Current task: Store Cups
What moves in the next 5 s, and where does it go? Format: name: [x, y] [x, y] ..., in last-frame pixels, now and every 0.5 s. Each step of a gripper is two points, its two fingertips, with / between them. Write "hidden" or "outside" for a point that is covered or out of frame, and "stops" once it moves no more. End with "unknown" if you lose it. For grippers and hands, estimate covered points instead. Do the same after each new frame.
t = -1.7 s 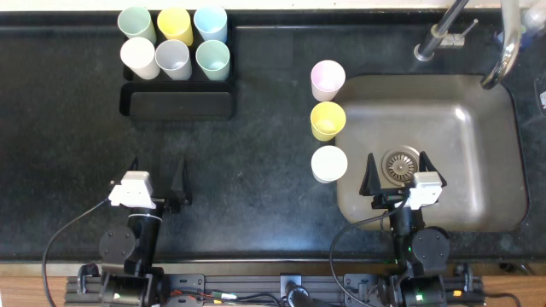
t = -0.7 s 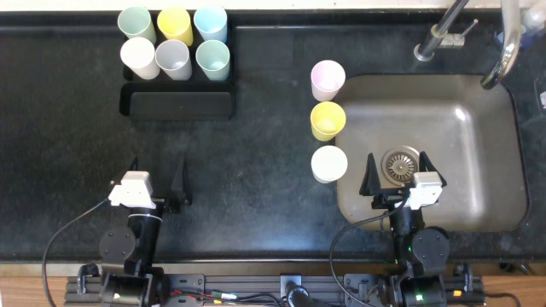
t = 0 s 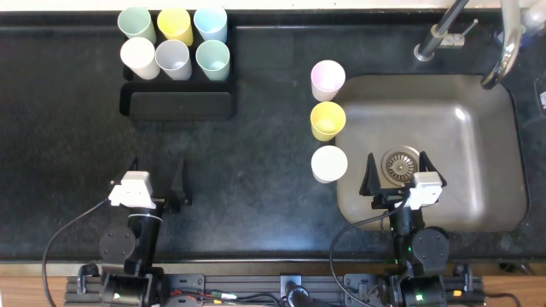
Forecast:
pink cup: [328, 80] [328, 80] [328, 80] [328, 80] [328, 80] [328, 80] [327, 80] [324, 82] [323, 70] [183, 32] [127, 67]
robot's left gripper: [136, 155]/[180, 157] [135, 151]/[180, 152] [157, 65]/[210, 67] [262, 59]/[308, 57] [282, 71]/[324, 65] [289, 85]/[326, 79] [297, 80]/[319, 76] [305, 79]/[309, 79] [308, 72]/[309, 72] [154, 5]/[155, 5] [96, 81]/[97, 81]

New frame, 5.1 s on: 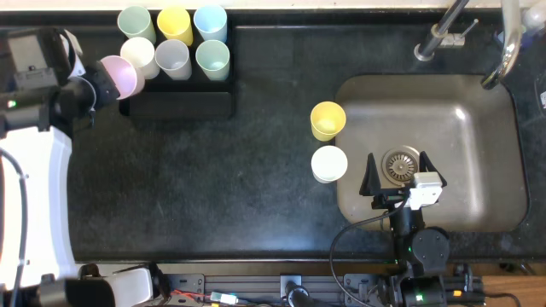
pink cup: [122, 78] [131, 83] [133, 85] [129, 89] stops
robot's left gripper: [100, 82]/[100, 81] [114, 88]/[114, 88] [115, 86]/[115, 86] [110, 91]/[110, 90] [113, 93]/[115, 92] [109, 94]/[125, 88] [95, 80]/[126, 69] [200, 50]/[247, 49] [289, 109]/[328, 111] [295, 117]/[326, 117] [312, 122]/[321, 122]

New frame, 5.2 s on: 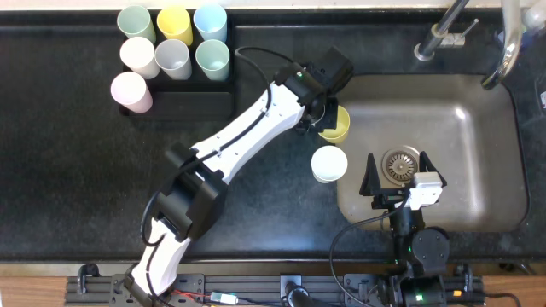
yellow cup: [333, 124] [305, 77] [162, 57] [168, 84] [165, 89] [170, 92] stops
robot's left gripper: [318, 121]/[319, 121] [287, 76]/[288, 76] [156, 72]/[157, 71] [165, 97]/[165, 97] [164, 101]/[164, 101] [168, 103]/[168, 103] [168, 104]/[169, 99] [165, 112]/[167, 96] [115, 47]/outside [86, 53]/[135, 38] [103, 127]/[156, 127]

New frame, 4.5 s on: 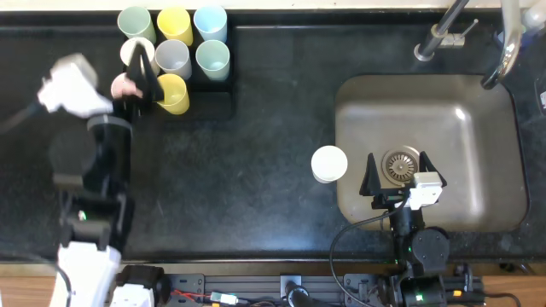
robot's left gripper: [86, 53]/[135, 38] [103, 127]/[156, 127] [125, 151]/[172, 152] [133, 156]/[177, 157] stops
robot's right gripper: [374, 156]/[423, 154] [374, 156]/[423, 154] [374, 156]/[423, 154] [374, 156]/[423, 154] [374, 156]/[423, 154] [374, 156]/[423, 154] [376, 154]/[425, 152] [381, 136]/[438, 130] [346, 154]/[390, 150] [338, 164]/[380, 160] [335, 164]/[375, 157]

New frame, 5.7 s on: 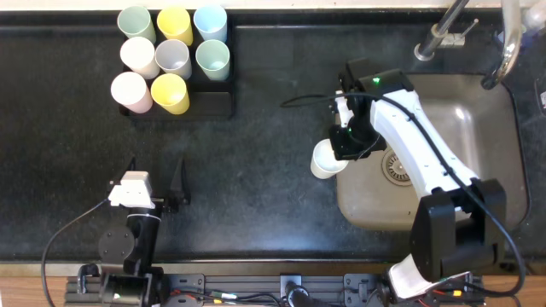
white cup: [328, 159] [317, 125] [268, 79] [212, 85] [210, 95] [213, 97] stops
robot's right gripper: [349, 158]/[351, 158] [342, 151]/[342, 151] [280, 60]/[280, 60] [233, 86]/[233, 86] [229, 93]/[229, 93] [233, 94]/[234, 94] [234, 95]/[235, 95] [230, 96]/[238, 93] [229, 56]/[264, 44] [355, 67]/[417, 50] [380, 131]/[440, 122]

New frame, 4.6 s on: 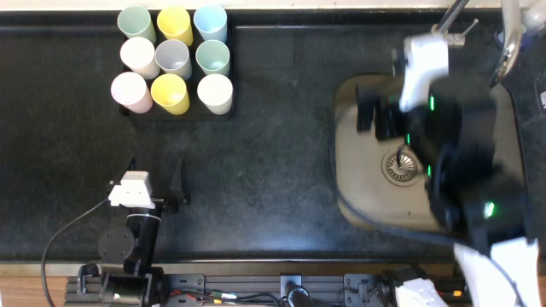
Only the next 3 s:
robot's right gripper: [362, 92]/[422, 77] [379, 133]/[438, 125] [376, 150]/[429, 147] [373, 156]/[422, 154] stops

